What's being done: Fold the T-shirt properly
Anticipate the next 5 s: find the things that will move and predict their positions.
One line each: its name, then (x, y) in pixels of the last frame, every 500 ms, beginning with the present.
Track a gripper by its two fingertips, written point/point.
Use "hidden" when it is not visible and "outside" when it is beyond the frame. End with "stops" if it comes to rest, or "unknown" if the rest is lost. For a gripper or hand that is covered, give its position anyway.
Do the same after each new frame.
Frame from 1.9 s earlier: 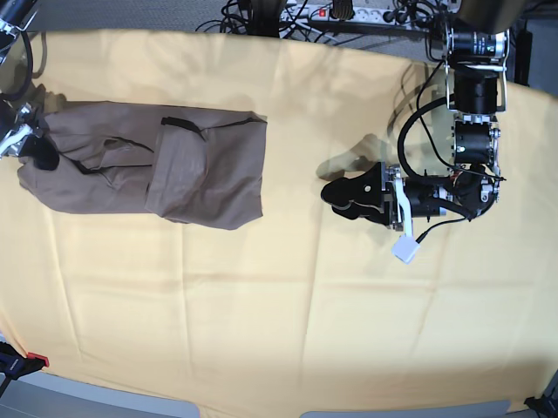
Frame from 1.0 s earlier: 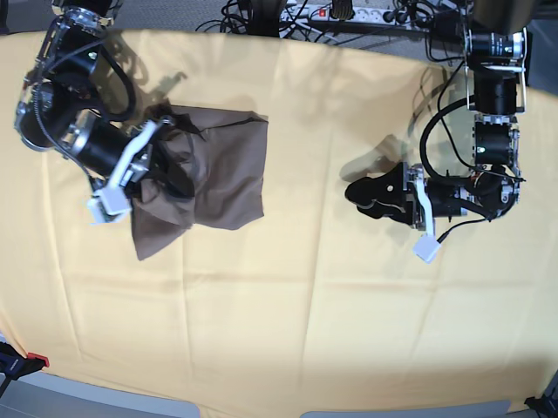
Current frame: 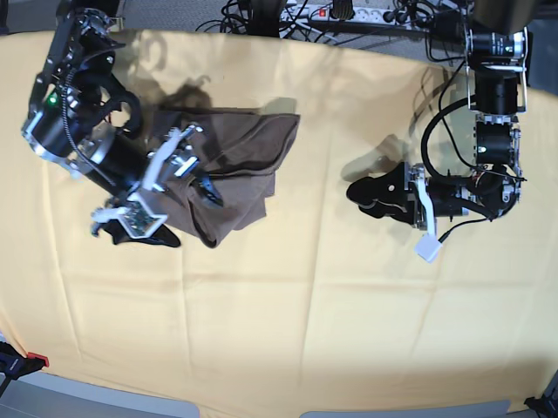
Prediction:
brown T-shirt: (216, 170) (216, 170) (216, 170) (216, 170) (217, 172) (219, 175) (224, 175) (224, 175) (224, 175) (222, 176) (220, 190)
robot's left gripper: (363, 211)/(351, 200) (364, 209)/(353, 199) (365, 203)/(354, 193) (365, 203)/(354, 193) (365, 203)/(354, 193) (365, 203)/(354, 193) (364, 209)/(356, 202) (330, 203)/(330, 203) (241, 133)/(241, 133) (226, 113)/(226, 113) (221, 117)/(221, 117)
robot's right gripper: (229, 204)/(192, 242) (224, 170)/(188, 203) (236, 174)/(203, 203) (222, 184)/(212, 192) (239, 203)/(237, 204) (259, 245)/(258, 247) (310, 268)/(281, 299) (183, 268)/(182, 269) (163, 232)/(162, 232) (168, 241)/(167, 242) (171, 215)/(170, 216)

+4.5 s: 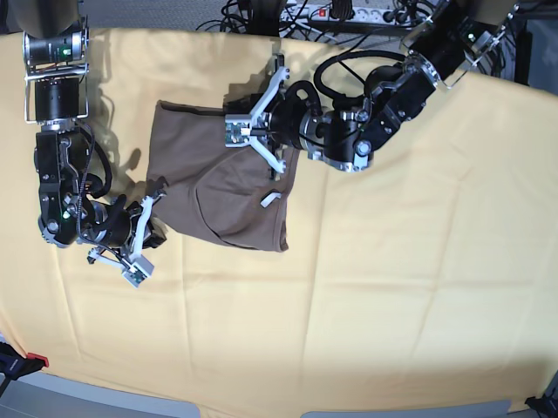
brown T-shirt: (222, 176) (220, 190) (219, 205) (217, 216) (218, 216) (219, 215) (221, 211) (220, 197) (220, 197) (221, 189) (221, 189)
robot's left gripper: (226, 113)/(226, 113) (221, 117)/(221, 117) (234, 164)/(234, 164) (244, 195)/(244, 194) (275, 198)/(275, 197) (271, 185)/(271, 185) (275, 216)/(275, 216) (278, 212)/(278, 212) (321, 177)/(321, 177) (283, 112)/(283, 112) (315, 146)/(315, 145)
robot's right gripper: (168, 241)/(167, 242) (171, 215)/(170, 216) (170, 165)/(169, 166) (176, 123)/(175, 124) (132, 215)/(131, 216) (160, 225)/(159, 226) (183, 183)/(182, 184) (151, 162)/(150, 163) (148, 158)/(147, 158) (152, 160)/(151, 161) (157, 177)/(156, 178)

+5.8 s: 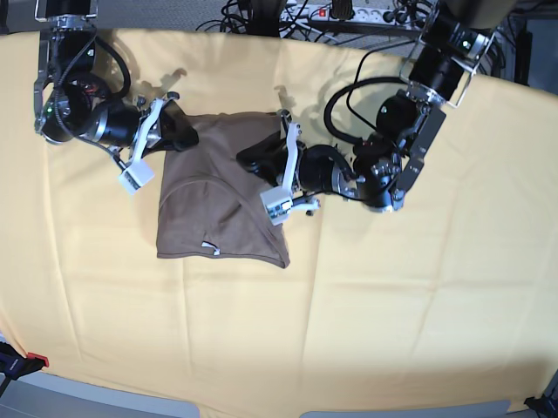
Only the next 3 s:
robot's left gripper: (241, 164)/(241, 163) (274, 155)/(274, 155) (303, 157)/(303, 157) (342, 71)/(341, 71) outside outside outside
robot's right gripper: (199, 145)/(198, 146) (181, 139)/(181, 140) (138, 147)/(137, 148) (93, 92)/(92, 93) outside outside outside

